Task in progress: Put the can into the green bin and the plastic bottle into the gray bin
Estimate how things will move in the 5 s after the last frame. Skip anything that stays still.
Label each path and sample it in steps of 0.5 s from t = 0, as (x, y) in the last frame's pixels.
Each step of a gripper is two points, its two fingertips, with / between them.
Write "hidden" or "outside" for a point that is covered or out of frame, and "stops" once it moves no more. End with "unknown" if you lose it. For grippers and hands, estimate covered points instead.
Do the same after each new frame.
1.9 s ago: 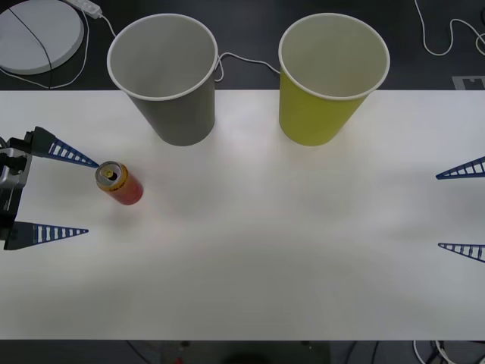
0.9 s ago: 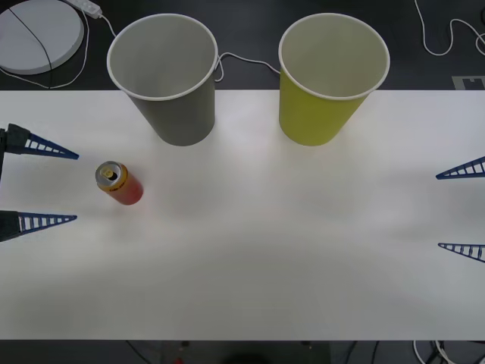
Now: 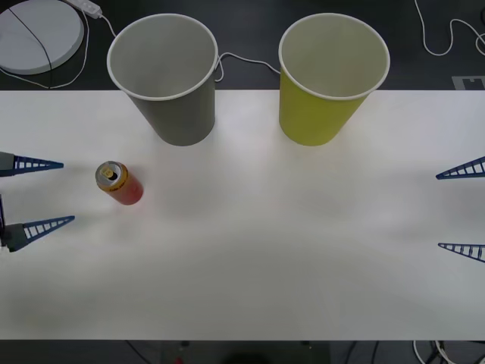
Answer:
red and gold soda can: (119, 183) (119, 183) (119, 183) (119, 183) (119, 183) (119, 183) (120, 184) (120, 184) (102, 176) (82, 166) (79, 153)
robot's left gripper: (74, 217)/(64, 169) (84, 214)/(68, 171) (101, 212)/(80, 173) (118, 212)/(97, 176) (133, 206)/(110, 172) (144, 198)/(120, 165) (140, 189)/(130, 175) (138, 187)/(133, 179) (123, 184)/(119, 176) (101, 173)/(98, 165) (82, 161)/(81, 151)

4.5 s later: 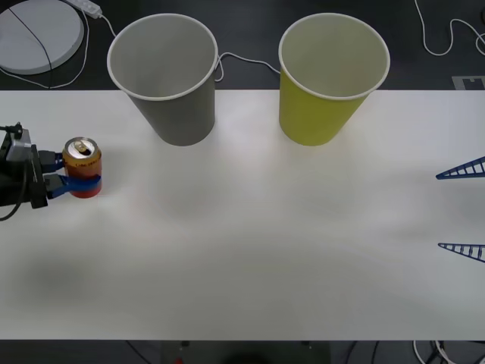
red and gold soda can: (83, 167) (79, 153) (76, 140) (94, 118) (155, 79) (216, 40) (282, 12) (339, 3) (353, 3) (349, 3) (325, 65)
robot's left gripper: (102, 174)/(99, 165) (83, 161)/(81, 152) (87, 154)/(87, 143) (93, 137)/(93, 125) (132, 99)/(130, 87) (216, 54)/(212, 43) (305, 15)/(298, 5) outside outside (373, 1)/outside (382, 28)/outside

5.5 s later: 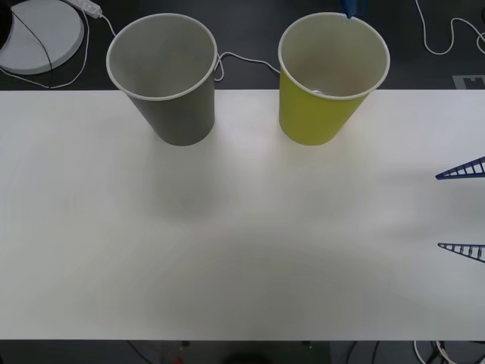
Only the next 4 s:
robot's left gripper: (348, 11)/outside (252, 21)/outside (148, 53)/(136, 13) (77, 106)/(77, 58) (49, 165)/(57, 109) (42, 203)/(53, 145) (50, 225)/(65, 168) (74, 233)/(87, 177) (75, 233)/(89, 177)

